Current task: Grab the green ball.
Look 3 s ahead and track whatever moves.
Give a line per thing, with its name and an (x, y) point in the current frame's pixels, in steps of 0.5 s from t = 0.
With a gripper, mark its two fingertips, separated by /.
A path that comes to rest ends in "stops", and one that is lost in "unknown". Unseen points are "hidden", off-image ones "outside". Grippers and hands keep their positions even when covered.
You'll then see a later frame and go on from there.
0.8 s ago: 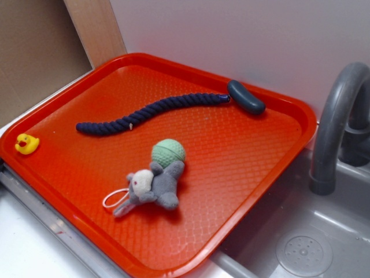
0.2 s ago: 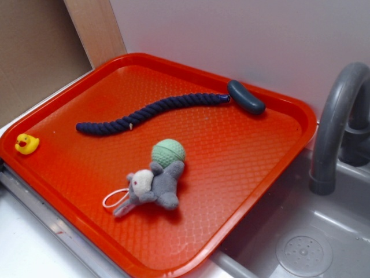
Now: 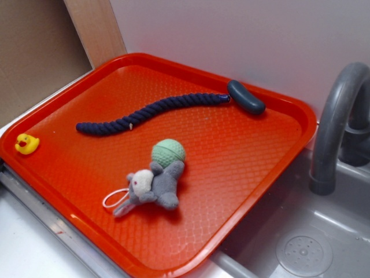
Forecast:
green ball: (168, 155) (168, 155) (168, 155) (168, 155) (152, 136) (133, 112) (113, 89)
robot's right gripper: outside (4, 35)/(43, 36) (82, 75)/(127, 75) (132, 125)/(174, 126) (167, 162)/(204, 166) (177, 162)/(202, 168) (123, 87)/(138, 90)

